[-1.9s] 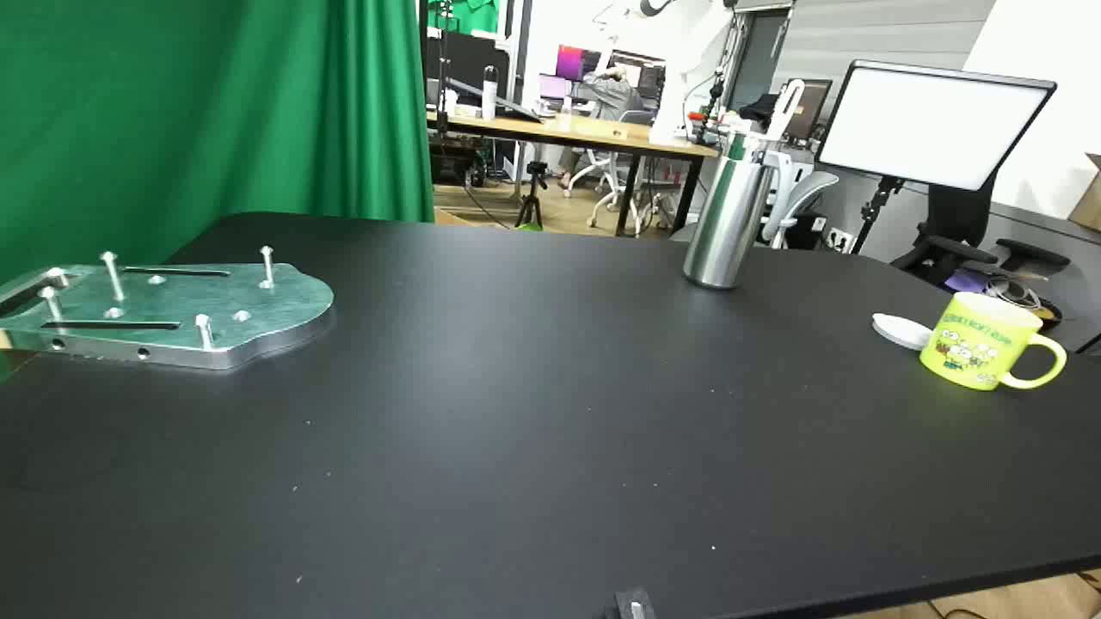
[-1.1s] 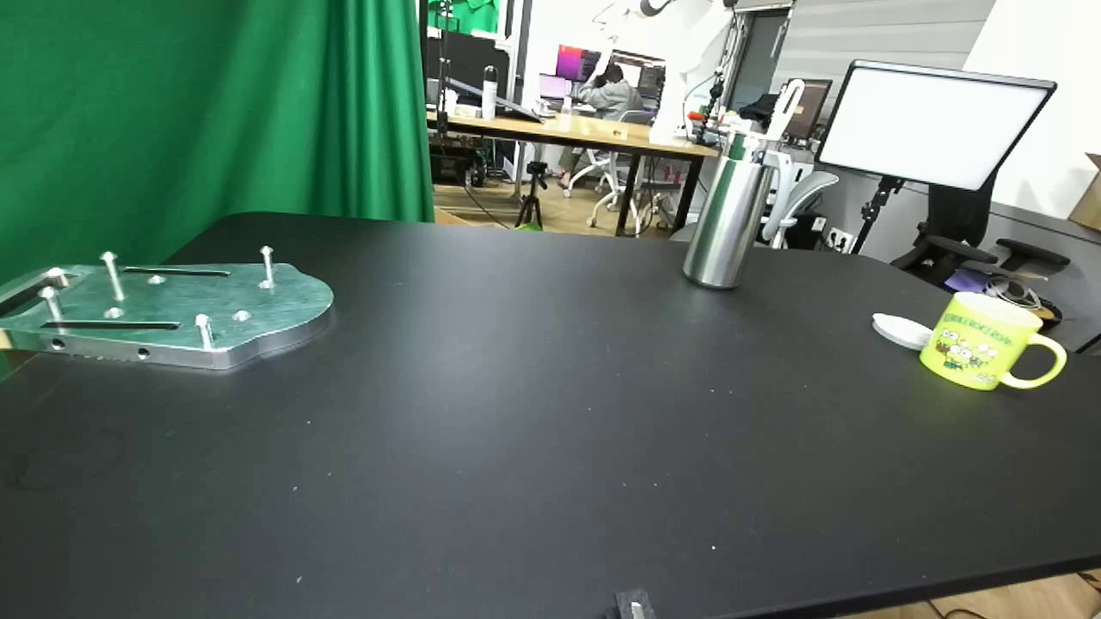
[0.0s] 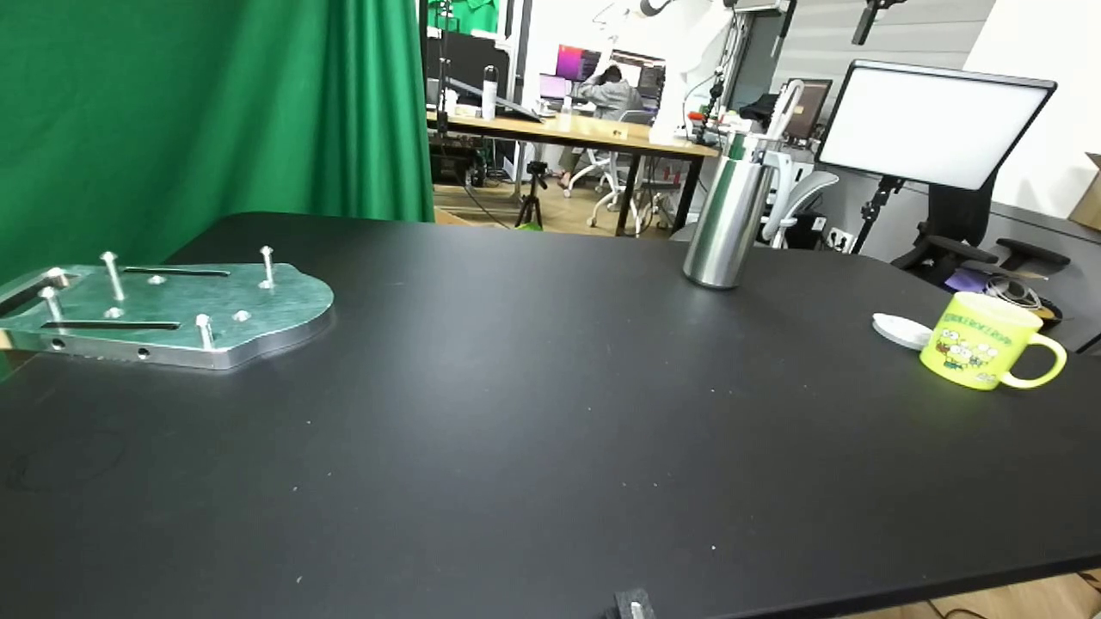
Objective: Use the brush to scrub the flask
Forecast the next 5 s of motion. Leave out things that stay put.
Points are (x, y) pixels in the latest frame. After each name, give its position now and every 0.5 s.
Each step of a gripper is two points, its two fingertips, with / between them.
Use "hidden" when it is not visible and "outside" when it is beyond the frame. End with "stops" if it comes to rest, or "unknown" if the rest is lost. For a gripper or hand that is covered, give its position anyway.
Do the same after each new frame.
gripper: (853, 45)/(784, 38) (837, 48)/(768, 42) (835, 49)/(766, 44) (824, 66)/(758, 58) (815, 79)/(754, 70) (816, 83)/(759, 75) (810, 95)/(768, 86) (806, 95)/(768, 84) (808, 104)/(775, 94) (815, 117)/(786, 110) (794, 128)/(781, 126)

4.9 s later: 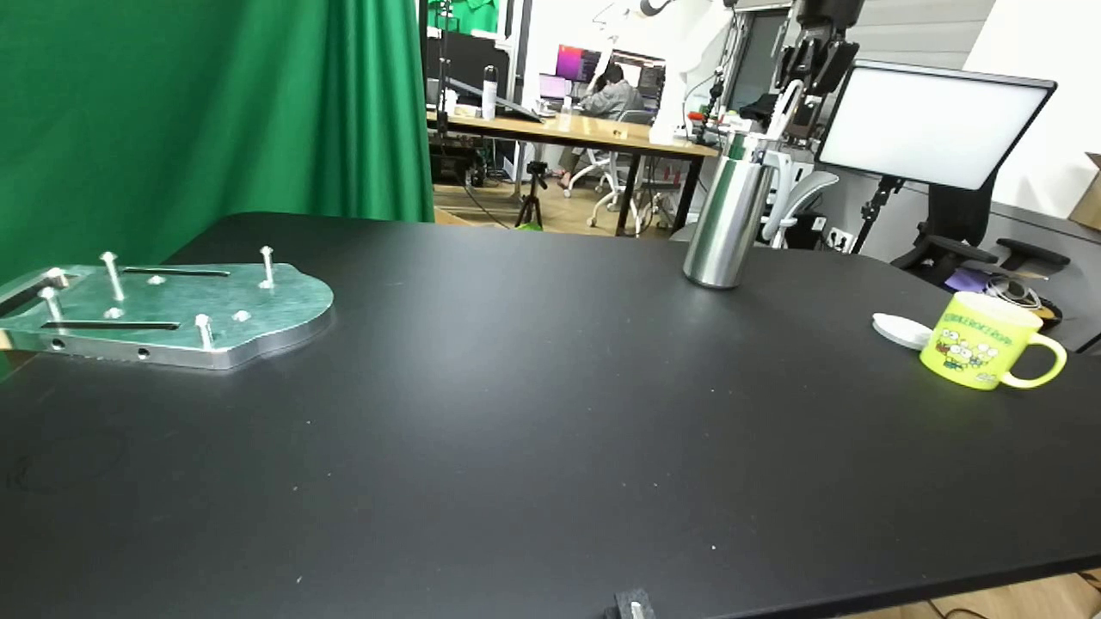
white bottle brush: (755, 170) (755, 170) (764, 138) (764, 131) (750, 162) (755, 135) (764, 122) (757, 145) (756, 140) (753, 151) (752, 153)
gripper: (800, 127)/(782, 124) (787, 126)/(782, 125) (796, 92)/(790, 92) (797, 70)/(790, 69) (775, 130)/(767, 129) (782, 78)/(774, 76) (793, 54)/(784, 52) (779, 120)/(771, 118) (789, 46)/(779, 44) (790, 58)/(781, 56) (777, 109)/(768, 107)

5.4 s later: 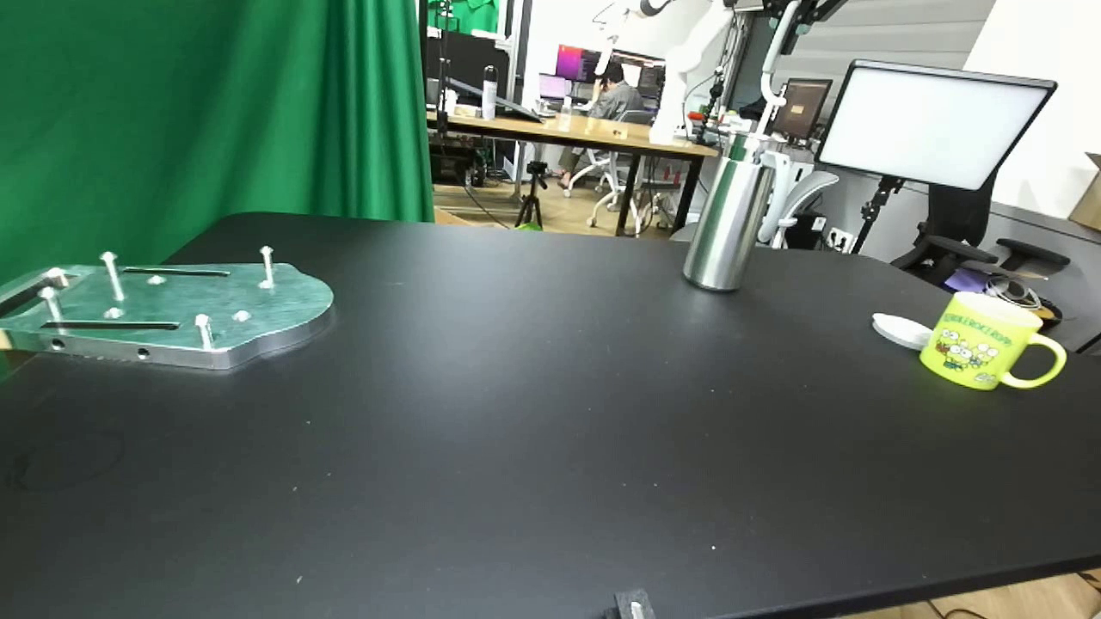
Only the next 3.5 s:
white bottle brush: (764, 108) (762, 110) (758, 120) (761, 113) (763, 110) (747, 146) stops
gripper: (785, 55)/(775, 52) (789, 53)/(780, 51) (772, 111)/(763, 108) (789, 46)/(780, 44) (794, 34)/(784, 31) (769, 110)/(760, 107) (775, 55)/(766, 52) (796, 31)/(767, 22)

